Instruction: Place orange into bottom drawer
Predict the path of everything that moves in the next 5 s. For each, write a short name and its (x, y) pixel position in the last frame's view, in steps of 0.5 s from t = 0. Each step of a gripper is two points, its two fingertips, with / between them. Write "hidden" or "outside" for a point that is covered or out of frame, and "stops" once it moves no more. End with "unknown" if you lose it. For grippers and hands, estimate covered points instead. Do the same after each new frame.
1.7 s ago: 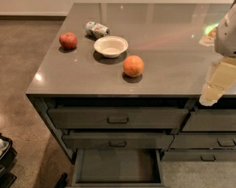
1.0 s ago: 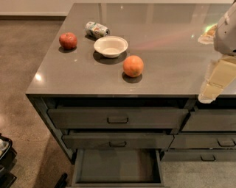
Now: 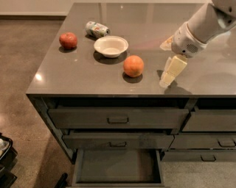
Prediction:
orange: (133, 66) (133, 66) (133, 66) (130, 62) (130, 60) (132, 60) (133, 59) (152, 65) (167, 77) (173, 89) (170, 100)
robot gripper: (163, 85)/(161, 47) (147, 82)/(146, 49) (135, 79)/(134, 49) (128, 73)/(129, 51) (127, 72)/(129, 51) (129, 71)/(131, 51) (131, 71)/(133, 51) (147, 79)/(152, 55) (160, 91)/(166, 67) (165, 102)/(172, 78) (162, 112)/(169, 89)

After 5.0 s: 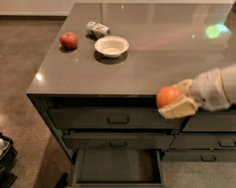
orange: (170, 100) (172, 130) (174, 161) (171, 161) (162, 165) (155, 168) (151, 166) (146, 163) (142, 162) (141, 162) (140, 164)
robot gripper: (162, 112)/(169, 89) (163, 141)/(170, 121) (164, 169)/(171, 153) (162, 169)/(170, 154) (154, 170)/(161, 159) (147, 173)/(154, 164) (144, 171)/(151, 161) (139, 168)/(146, 158) (136, 168)/(143, 157) (135, 168)/(141, 158) (134, 169)/(140, 159)

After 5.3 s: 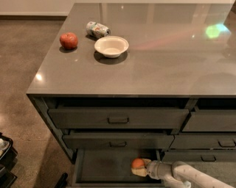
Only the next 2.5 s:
orange: (138, 165) (135, 167) (132, 169) (131, 169) (131, 169) (126, 175)
robot gripper: (132, 171)/(139, 160) (129, 173)/(135, 162) (126, 175)/(132, 164) (126, 175)/(132, 164) (126, 175)/(132, 164) (125, 179)/(138, 161)

